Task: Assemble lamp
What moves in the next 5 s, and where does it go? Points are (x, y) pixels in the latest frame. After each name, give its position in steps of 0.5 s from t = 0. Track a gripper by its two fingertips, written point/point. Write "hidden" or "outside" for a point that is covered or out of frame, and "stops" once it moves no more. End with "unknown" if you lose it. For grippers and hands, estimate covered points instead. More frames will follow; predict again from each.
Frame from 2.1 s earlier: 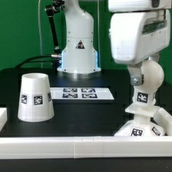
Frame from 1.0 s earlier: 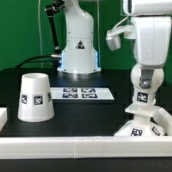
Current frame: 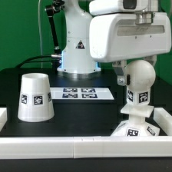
white lamp bulb: (139, 82) (139, 81) (138, 81) (140, 81) (148, 82) (153, 83) (154, 83) (152, 83) (151, 83) (154, 84) (155, 84)
white lamp base: (136, 126) (139, 126) (142, 125) (146, 125) (152, 126) (153, 126) (153, 126) (152, 126) stops
gripper: (126, 84)/(145, 79) (124, 83)/(148, 79) (120, 82)/(151, 80) (123, 81)/(154, 80) (137, 81)/(165, 83) (148, 81)/(169, 84) (148, 80)/(170, 84) (130, 84)/(165, 82) (132, 85)/(170, 81) (137, 87)/(170, 80) (139, 87)/(163, 80)

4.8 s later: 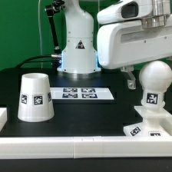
gripper: (138, 87)/(166, 80) (142, 89)/(154, 81) (157, 87)/(159, 80) (157, 88)/(159, 81) (155, 88)/(160, 81) (146, 87)/(168, 83) (142, 87)/(170, 84) (137, 87)/(169, 85) (143, 86)/(170, 86) (146, 86)/(164, 88) (150, 85)/(163, 88)

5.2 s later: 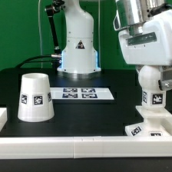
white lamp bulb: (154, 85) (154, 85) (154, 85) (154, 85) (154, 85) (154, 85) (154, 85) (154, 85) (152, 86) (149, 86) (151, 85)
white lamp base: (153, 126) (153, 126) (153, 126) (153, 126) (153, 126) (153, 126) (153, 126) (153, 126) (151, 126) (149, 126) (151, 125)
gripper: (148, 85)/(164, 89) (142, 86)/outside (139, 87)/outside (137, 86)/outside (138, 87)/(167, 80) (145, 87)/(160, 81) (158, 85)/(152, 81) (163, 88)/(147, 84) (160, 88)/(148, 84) (146, 87)/(152, 85) (142, 87)/(161, 85)

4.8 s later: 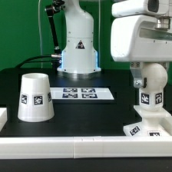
white lamp bulb: (151, 85) (152, 85) (152, 85) (155, 85) (156, 86) (156, 86) stops
gripper: (143, 87)/(158, 85) (141, 87)/(164, 85) (136, 87)/(166, 85) (141, 87)/(170, 86) (144, 87)/(170, 87) (144, 86)/outside (141, 88)/outside (142, 89)/outside (146, 91)/(166, 85) (151, 91)/(158, 85) (164, 90)/(151, 85)

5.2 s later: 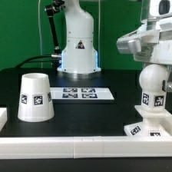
gripper: (167, 90)/(150, 85) (164, 90)/(147, 86) (158, 90)/(151, 86) (150, 90)/(159, 86) (145, 90)/(164, 87) (140, 90)/(169, 88) (139, 89)/(170, 89) (145, 88)/outside (150, 88)/outside (141, 84)/outside (141, 85)/outside

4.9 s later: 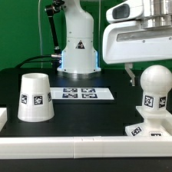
gripper: (140, 85)/outside (146, 86)/outside (149, 86)/(165, 83) (163, 88)/(157, 83) (165, 91)/(149, 85) (162, 91)/(150, 86) (152, 90)/(157, 87) (147, 88)/(165, 87) (143, 88)/(167, 88) (141, 87)/(170, 89) (139, 85)/outside

